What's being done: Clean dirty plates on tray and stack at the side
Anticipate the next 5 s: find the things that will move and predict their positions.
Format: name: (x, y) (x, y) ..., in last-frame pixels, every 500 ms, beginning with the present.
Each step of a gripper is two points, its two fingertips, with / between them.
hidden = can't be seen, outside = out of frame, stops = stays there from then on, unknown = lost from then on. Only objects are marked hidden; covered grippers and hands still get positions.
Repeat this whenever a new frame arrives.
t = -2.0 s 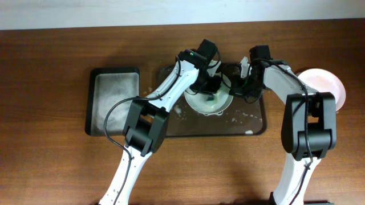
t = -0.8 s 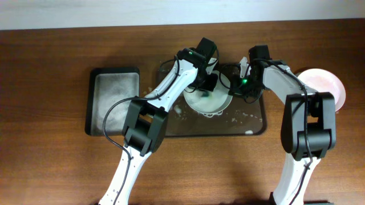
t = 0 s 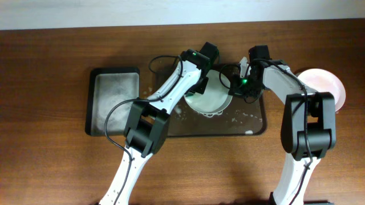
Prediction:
pale green-white plate: (208, 92) (208, 92) (207, 93) (209, 92) (214, 88) (220, 84) (236, 80) (257, 74) (257, 68) (259, 66) (259, 65)
green and yellow sponge: (193, 91) (192, 94) (192, 96) (191, 96) (187, 91) (183, 85) (180, 81) (179, 80) stops
robot's left gripper: (190, 91)/(190, 91) (215, 88)/(215, 88) (188, 86)/(188, 86) (208, 95)/(208, 95) (201, 94)/(201, 94) (186, 79)/(186, 79) (179, 79)/(179, 79) (179, 77)/(179, 77) stops
robot's right gripper: (230, 94)/(230, 94) (230, 94)/(230, 94) (229, 94)/(230, 94) (229, 94)/(229, 94) (229, 94)/(229, 94) (231, 96)/(231, 96) (272, 81)/(273, 81) (285, 78)/(285, 78) (277, 75)/(277, 75) (273, 71)/(274, 71) (276, 74)/(276, 74)

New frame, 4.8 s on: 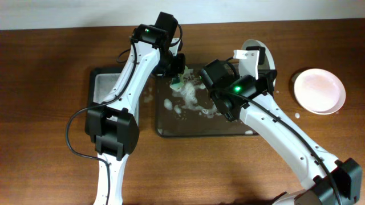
pale green-white plate: (257, 65) (260, 64) (258, 72) (287, 71) (319, 79) (325, 90) (320, 91) stops
green and yellow sponge: (179, 79) (179, 78) (179, 78) (179, 78) (179, 77) (179, 77) (179, 76) (156, 80) (127, 86) (122, 99) (122, 101)
robot's left gripper: (179, 76)/(179, 76) (178, 75)/(178, 75) (178, 75)/(178, 75) (178, 75)/(178, 75) (178, 75)/(178, 75) (178, 74)/(178, 74) (179, 74)/(179, 74) (162, 75)/(162, 75) (121, 82)/(121, 82) (105, 91)/(130, 92) (99, 78)/(128, 79)
robot's right gripper: (275, 73)/(275, 73) (279, 74)/(279, 74) (272, 75)/(272, 75) (314, 82)/(314, 82) (343, 99)/(343, 99) (342, 109)/(343, 109) (331, 98)/(338, 109) (301, 76)/(312, 85) (259, 77)/(275, 82) stops

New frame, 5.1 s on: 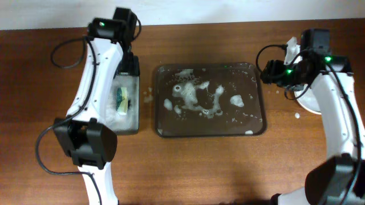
robot's left gripper: (98, 71)/(128, 71) (94, 52)/(129, 49) (94, 52)/(130, 49) (94, 52)/(130, 49) (94, 52)/(129, 49) (94, 52)/(129, 49) (94, 52)/(129, 49) (94, 52)/(129, 49) (94, 52)/(129, 49) (88, 35)/(125, 31) (78, 73)/(115, 69)
robot's right gripper: (263, 75)/(280, 79) (299, 73)/(328, 77) (319, 98)/outside (316, 101)/(363, 108) (276, 104)/(312, 104) (259, 121)/(290, 118) (254, 125)/(283, 123) stops

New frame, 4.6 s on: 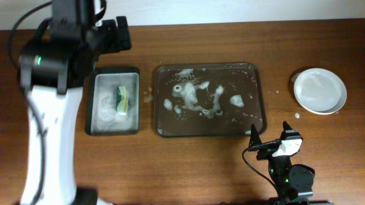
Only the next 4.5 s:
robot's left gripper: (82, 30)/(121, 24) (75, 89)/(111, 84) (82, 124)/(113, 118) (85, 132)/(116, 128) stops

